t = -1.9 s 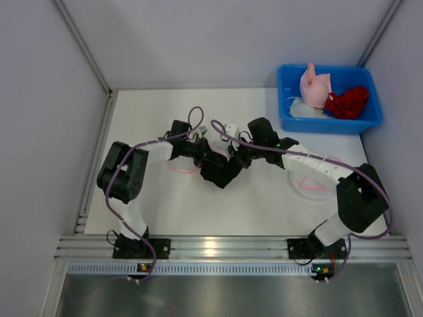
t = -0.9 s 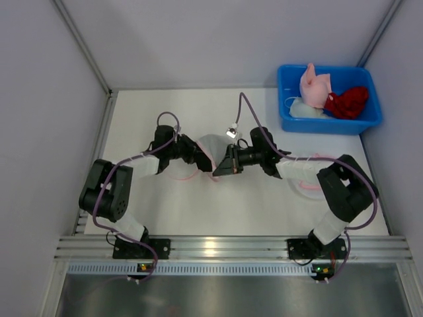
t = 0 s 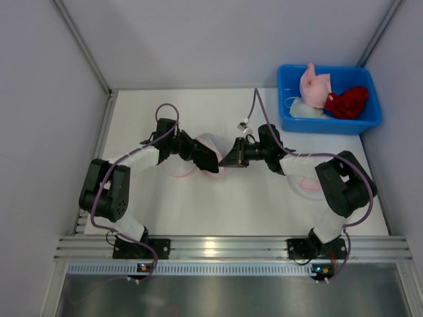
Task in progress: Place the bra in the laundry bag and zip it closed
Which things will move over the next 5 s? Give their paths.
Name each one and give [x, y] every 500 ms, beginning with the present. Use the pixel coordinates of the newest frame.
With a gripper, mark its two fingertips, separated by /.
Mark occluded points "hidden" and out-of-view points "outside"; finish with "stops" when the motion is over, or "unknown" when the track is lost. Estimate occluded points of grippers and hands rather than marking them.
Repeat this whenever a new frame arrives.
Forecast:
black bra: [207, 157] [212, 158] [213, 160] [217, 161] [225, 165] [226, 165] [228, 168] [230, 167] [229, 164] [224, 159] [221, 163]
white mesh laundry bag with pink trim: [200, 156] [210, 157] [211, 157] [216, 157] [229, 157] [228, 160] [221, 161] [222, 162] [221, 159] [213, 151] [214, 155]
robot's left gripper: [207, 152]/[207, 152] [209, 158]/[215, 152] [201, 163]/[209, 156] [214, 159]/[214, 159] [222, 165]/[222, 165] [208, 159]/[216, 156] [181, 151]/[191, 147] [175, 156]/[186, 152] [182, 149]/[182, 149] [166, 113]/[166, 113] [177, 134]/[177, 134]
robot's right gripper: [218, 165]/[218, 165] [218, 168]/[218, 168] [220, 165]/[220, 165] [220, 166]/[220, 166] [215, 162]/[215, 162] [231, 173]/[231, 173] [242, 177]/[242, 177] [244, 171]/[244, 171] [244, 165]/[244, 165] [244, 137]/[244, 137] [239, 154]/[239, 154]

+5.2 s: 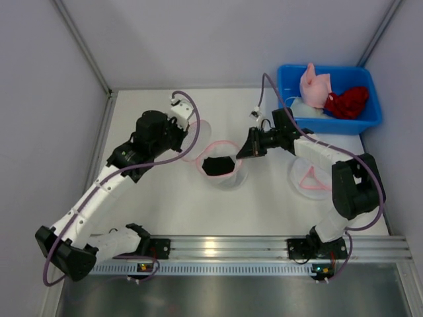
black bra: [219, 166] [218, 166] [216, 166] [213, 165] [211, 162] [211, 162] [213, 161] [216, 162] [217, 165] [217, 164] [217, 161]
white mesh laundry bag with pink trim: [215, 158] [216, 161] [217, 164] [217, 165] [214, 165] [214, 165] [213, 166] [213, 167] [213, 164] stops
robot's left gripper: [187, 132]/[187, 132] [231, 158]/[231, 158] [223, 177]/[223, 177] [220, 169]/[220, 169] [211, 181]/[210, 193] [194, 178]/[196, 182] [190, 169]/[192, 169] [205, 140]/[209, 140] [189, 145]/[198, 146] [192, 162]/[200, 161] [185, 160]/[193, 158]
robot's right gripper: [236, 157]/[237, 157] [254, 153]/[262, 155] [268, 155]/[276, 156] [267, 156]/[274, 156] [262, 159]/[270, 158] [245, 138]/[251, 136] [232, 152]/[234, 152] [228, 180]/[231, 179] [235, 163]/[241, 162] [228, 165]/[234, 164] [227, 143]/[235, 139]

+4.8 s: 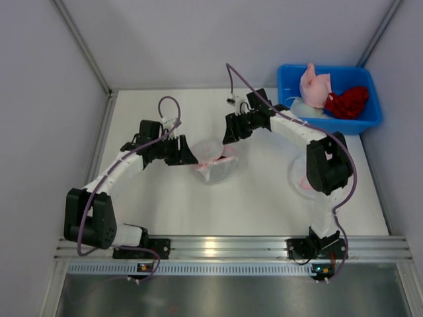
white mesh laundry bag with pink trim: [214, 162] [209, 163] [207, 165] [207, 166] [206, 166] [207, 164] [208, 163] [209, 161] [209, 160] [212, 160] [213, 160]
robot's left gripper: [189, 163]/[197, 162] [182, 162]/[191, 158] [185, 149]/[194, 149] [189, 159]/[195, 159] [192, 160]/[192, 160] [193, 156]/[193, 156] [194, 150]/[194, 150] [201, 147]/[201, 147] [203, 141]/[203, 141] [185, 125]/[190, 129] [217, 174]/[215, 187]
robot's right gripper: [224, 143]/[230, 140] [232, 153]/[240, 149] [230, 167]/[236, 165] [229, 168]/[235, 165] [229, 168]/[235, 166] [227, 159]/[235, 156] [221, 158]/[230, 155] [219, 156]/[225, 154] [222, 159]/[222, 159] [220, 165]/[220, 165] [218, 161]/[218, 161]

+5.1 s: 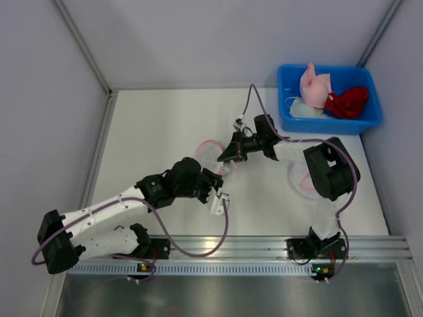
robot's left gripper: [221, 177]/[218, 188] [227, 175]/[224, 183] [224, 176]/[221, 183] [224, 177]/[222, 183] [224, 176]/[222, 181] [223, 177]/[222, 177] [220, 182]/[220, 182] [216, 187]/[215, 189] [221, 178]/[219, 181] [221, 174]/[219, 177] [220, 174]/[218, 178]

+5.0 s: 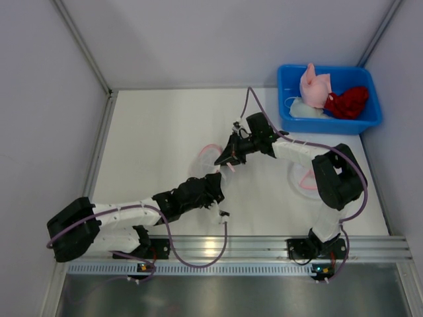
white mesh laundry bag with pink trim: [211, 166] [211, 166] [211, 166] [210, 166] [209, 167] [208, 167] [207, 169] [208, 165] [211, 155] [216, 155] [219, 154]
robot's left gripper: [220, 174]/[218, 178] [219, 174]/[219, 174] [218, 174]/[216, 176] [217, 172]/[215, 175] [217, 173]/[214, 175] [214, 174]/[214, 174] [213, 174]/[213, 174] [209, 188]/[209, 188] [208, 192]/[206, 195] [216, 175]/[219, 182] [211, 178]/[217, 181]
robot's right gripper: [215, 165]/[215, 165] [215, 165]/[215, 165] [215, 165]/[215, 165] [214, 164]/[215, 164] [214, 165]/[214, 165] [213, 165]/[213, 165] [213, 162]/[213, 162] [213, 159]/[214, 159] [216, 151]/[216, 151] [222, 155]/[222, 155] [221, 147]/[221, 148]

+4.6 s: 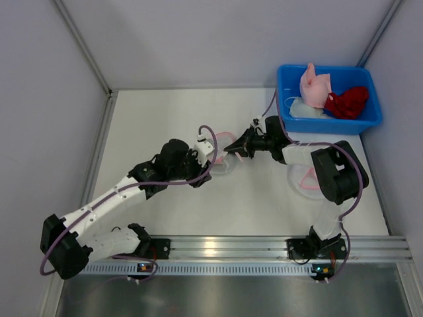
robot's left gripper: [207, 173]/[212, 178] [213, 175]/[219, 177] [211, 165]/[219, 166] [210, 162]/[215, 162] [212, 165]/[212, 165] [207, 171]/[207, 171] [207, 171]/[207, 171] [212, 168]/[212, 168] [216, 172]/[216, 172] [214, 173]/[214, 173] [204, 178]/[204, 178]
robot's right gripper: [224, 151]/[224, 151] [220, 149]/[220, 149] [219, 151]/[219, 151] [217, 152]/[217, 152] [216, 155]/[216, 155] [217, 154]/[217, 154] [214, 142]/[220, 149] [220, 153]/[229, 157] [218, 161]/[226, 165] [218, 163]/[218, 163] [221, 154]/[222, 154]

